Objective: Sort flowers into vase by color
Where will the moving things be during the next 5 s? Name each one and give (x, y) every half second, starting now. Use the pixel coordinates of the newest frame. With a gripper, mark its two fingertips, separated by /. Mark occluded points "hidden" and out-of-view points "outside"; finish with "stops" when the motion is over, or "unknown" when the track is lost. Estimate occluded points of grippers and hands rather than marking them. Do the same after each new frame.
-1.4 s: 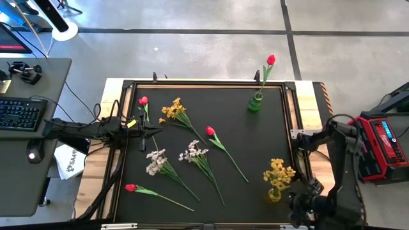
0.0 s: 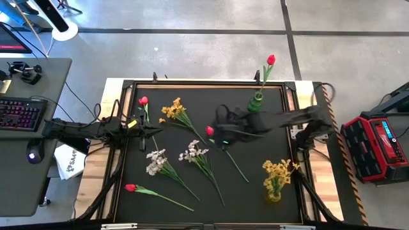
red tulip: (224, 149) (225, 149) (225, 149) (225, 148) (222, 130) (223, 105) (252, 86) (271, 70) (270, 68) (267, 69) (269, 75)
right gripper: (214, 144)/(225, 138) (217, 146)/(225, 141) (219, 147)/(224, 143) (222, 147)/(224, 145) (216, 129)/(219, 127) (218, 102)/(220, 101) (248, 83)/(251, 82) (270, 68)/(272, 67) (270, 65)/(272, 64) (267, 66)/(272, 65) (264, 67)/(276, 64)

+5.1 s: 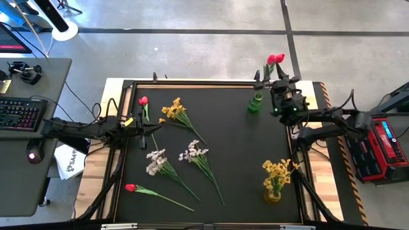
red tulip: (269, 76) (269, 81) (268, 86) (270, 88) stops
right gripper: (264, 68)/(277, 64) (261, 72)/(276, 68) (259, 76)/(275, 72) (251, 80)/(266, 74) (232, 98)/(244, 85) (202, 124)/(207, 113) (196, 138)/(199, 125) (206, 143)/(211, 127) (245, 160)/(262, 144) (264, 191)/(280, 180) (269, 202)/(285, 194)

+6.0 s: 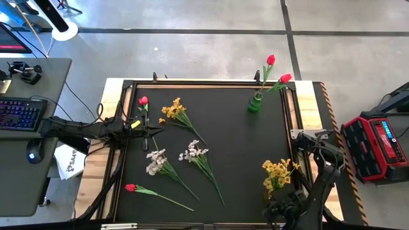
yellow glass vase: (271, 195) (271, 195) (269, 194) (269, 193) (268, 193) (268, 190) (266, 179) (263, 162) (260, 150) (255, 153) (252, 154)
yellow flower bunch: (277, 177) (275, 177) (271, 176) (270, 176) (270, 175) (271, 172) (270, 159) (267, 140) (264, 126) (259, 127) (253, 131)
right gripper: (264, 198)/(279, 191) (265, 197)/(278, 191) (266, 196)/(276, 191) (266, 195)/(275, 190) (265, 193)/(274, 188) (264, 190)/(274, 186) (263, 178)/(273, 174) (261, 162)/(270, 156) (259, 149)/(267, 143) (254, 152)/(262, 146) (251, 155)/(261, 147)

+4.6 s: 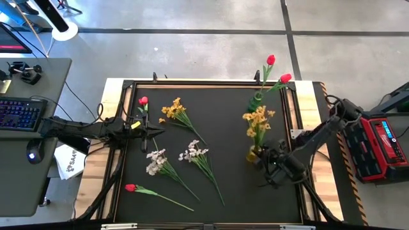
yellow flower bunch: (258, 128) (252, 132) (250, 141) (249, 151) (248, 156) (249, 149) (247, 128) (251, 130) stops
right gripper: (253, 152)/(261, 146) (250, 156)/(261, 147) (249, 158)/(261, 147) (250, 158)/(260, 148) (250, 160)/(260, 151) (248, 161)/(259, 153) (242, 146)/(254, 138) (236, 156)/(251, 146) (222, 174)/(235, 164) (210, 180)/(222, 171) (209, 176)/(219, 169)

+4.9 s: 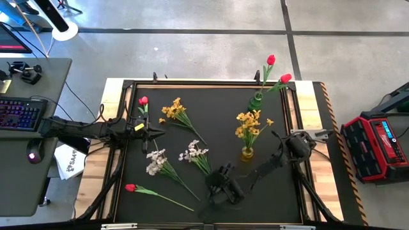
white flower bunch: (202, 166) (207, 165) (210, 164) (209, 164) (206, 163) (208, 158) (217, 148) (215, 151) (204, 157) (216, 161) (214, 159)
left gripper: (166, 132)/(166, 133) (166, 133)/(166, 134) (166, 133)/(166, 134) (166, 133)/(166, 134) (166, 133)/(166, 134) (166, 134)/(166, 135) (163, 140)/(163, 141) (171, 145)/(170, 149) (182, 142)/(178, 158) (199, 142)/(192, 163) (204, 145)/(198, 164)
right gripper: (208, 177)/(219, 169) (215, 174)/(221, 169) (218, 172)/(221, 168) (215, 171)/(218, 168) (212, 169)/(214, 167) (218, 168)/(221, 166) (229, 164)/(231, 162) (224, 165)/(226, 163) (210, 160)/(210, 157) (215, 158)/(215, 155) (213, 156)/(213, 153)

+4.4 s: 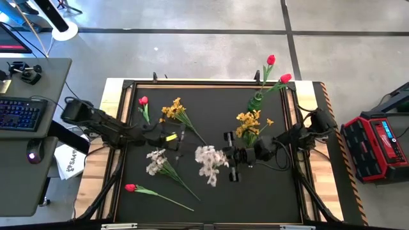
white flower bunch: (217, 162) (215, 159) (213, 157) (211, 154) (208, 155) (217, 158) (220, 157) (223, 158) (239, 154) (253, 144) (262, 136)
left gripper: (197, 142)/(191, 162) (203, 144)/(197, 164) (209, 147)/(203, 166) (214, 149)/(208, 167) (211, 153)/(209, 160) (210, 149)/(210, 152) (210, 148)/(210, 152) (209, 145)/(208, 157) (204, 143)/(200, 160) (190, 137)/(187, 156) (178, 134)/(178, 153)
right gripper: (215, 158)/(215, 155) (214, 156)/(214, 154) (213, 155)/(213, 152) (212, 153)/(212, 151) (212, 156)/(212, 153) (221, 157)/(222, 154) (223, 156)/(223, 153) (220, 154)/(221, 152) (231, 151)/(233, 149) (247, 145)/(249, 143) (257, 141)/(259, 139)

